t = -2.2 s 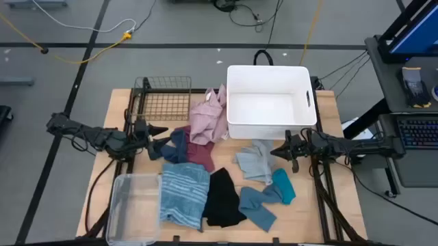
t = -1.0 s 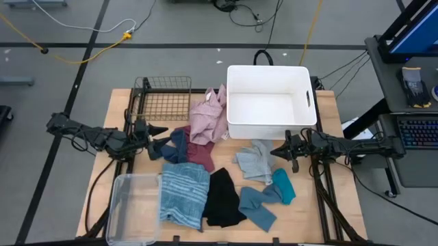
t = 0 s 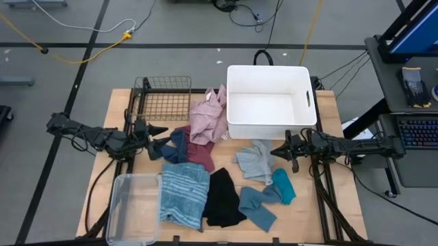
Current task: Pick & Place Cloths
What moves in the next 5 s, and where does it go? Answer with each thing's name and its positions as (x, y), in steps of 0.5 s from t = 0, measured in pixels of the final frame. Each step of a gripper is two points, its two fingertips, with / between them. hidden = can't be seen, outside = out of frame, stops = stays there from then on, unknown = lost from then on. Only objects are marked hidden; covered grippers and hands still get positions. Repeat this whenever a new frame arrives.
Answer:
robot's right gripper: (271, 154)/(271, 154) (271, 153)/(271, 153) (271, 150)/(271, 150) (272, 149)/(272, 149) (272, 149)/(272, 149) (273, 162)/(273, 162) (282, 179)/(282, 179) (293, 180)/(294, 178) (288, 185)/(292, 177) (285, 185)/(291, 179) (289, 182)/(294, 178)

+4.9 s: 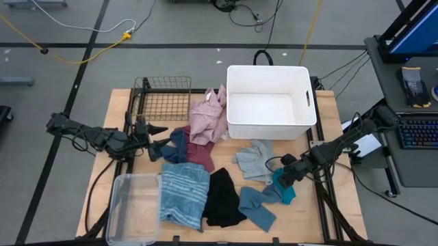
teal sock: (283, 186) (285, 185) (269, 176) (253, 167) (238, 157) (226, 147) (215, 139) (211, 144) (207, 149) (202, 155) (194, 161)
robot's left gripper: (169, 129)/(172, 139) (169, 129)/(172, 139) (169, 129)/(172, 138) (169, 127)/(172, 136) (172, 129)/(173, 135) (184, 136)/(183, 141) (192, 141)/(190, 144) (204, 142)/(202, 149) (214, 150)/(213, 156) (214, 159)/(214, 159) (199, 158)/(199, 158)
robot's right gripper: (289, 182)/(295, 178) (291, 181)/(292, 180) (283, 183)/(283, 183) (257, 169)/(257, 169) (240, 162)/(240, 162) (227, 150)/(227, 150) (216, 143)/(216, 143) (209, 144)/(209, 144) (209, 145)/(209, 145) (210, 151)/(210, 149) (219, 169)/(217, 163)

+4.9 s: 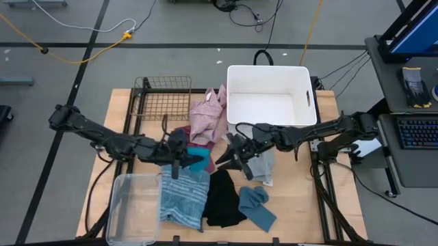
teal sock: (198, 159) (181, 167) (164, 175) (139, 193) (138, 201) (141, 202) (144, 202) (144, 202) (144, 204) stops
robot's left gripper: (203, 158)/(203, 158) (185, 167)/(185, 167) (167, 182)/(167, 182) (140, 197)/(140, 197) (135, 208)/(135, 208) (142, 206)/(142, 206) (143, 206)/(143, 206) (141, 203)/(141, 203) (141, 206)/(141, 206) stops
robot's right gripper: (218, 168)/(216, 163) (223, 167)/(221, 161) (243, 149)/(242, 144) (260, 144)/(259, 139) (263, 144)/(262, 140) stops

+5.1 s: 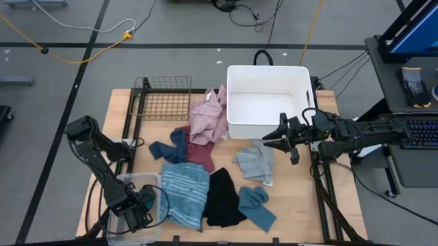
robot's left gripper: (139, 204)/(141, 209) (135, 206)/(139, 211) (155, 199)/(156, 200) (170, 169)/(170, 169) (173, 153)/(173, 153) (171, 144)/(171, 144) (172, 150)/(172, 150) (169, 148)/(169, 149) stops
robot's right gripper: (263, 143)/(262, 139) (263, 143)/(262, 139) (263, 144)/(262, 140) (261, 147)/(260, 143) (267, 160)/(265, 156) (258, 178)/(258, 178) (256, 195)/(256, 195) (261, 210)/(261, 210) (256, 205)/(256, 201) (254, 209)/(251, 200) (250, 207)/(246, 197)

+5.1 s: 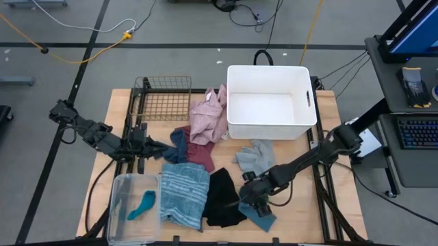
steel blue sock: (256, 207) (256, 207) (254, 209) (258, 209) (251, 202) (238, 195) (232, 189) (223, 178) (215, 170) (211, 167) (212, 165)
robot's left gripper: (169, 148)/(169, 149) (169, 148)/(169, 149) (169, 148)/(169, 149) (169, 148)/(169, 149) (169, 148)/(169, 149) (175, 153)/(175, 154) (183, 156)/(183, 157) (195, 153)/(194, 160) (200, 154)/(198, 168) (208, 157)/(206, 172) (218, 160)/(216, 175)
robot's right gripper: (250, 205)/(246, 196) (249, 204)/(246, 196) (249, 199)/(248, 194) (259, 198)/(259, 198) (251, 197)/(251, 197) (237, 188)/(237, 188) (240, 191)/(240, 191) (231, 177)/(231, 177) (218, 160)/(218, 160) (210, 160)/(210, 159) (210, 159)/(210, 159)

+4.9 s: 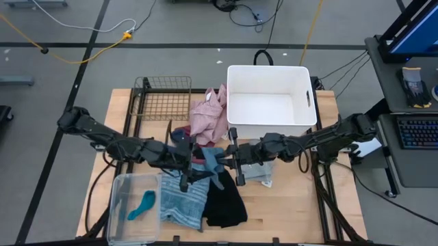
steel blue sock: (213, 165) (212, 165) (212, 168) (207, 167) (186, 165) (162, 170) (151, 189) (150, 199) (138, 193) (129, 193) (129, 200)
robot's left gripper: (217, 159)/(215, 174) (218, 162)/(218, 166) (219, 164)/(219, 165) (210, 163)/(210, 163) (185, 157)/(185, 157) (159, 170)/(159, 170) (145, 187)/(145, 187) (154, 206)/(154, 206) (142, 193)/(142, 193) (133, 195)/(133, 195) (135, 200)/(135, 200)
robot's right gripper: (210, 159)/(210, 159) (210, 159)/(210, 159) (210, 162)/(210, 160) (212, 171)/(211, 162) (215, 182)/(213, 171) (215, 181)/(214, 174) (216, 174)/(216, 174) stops

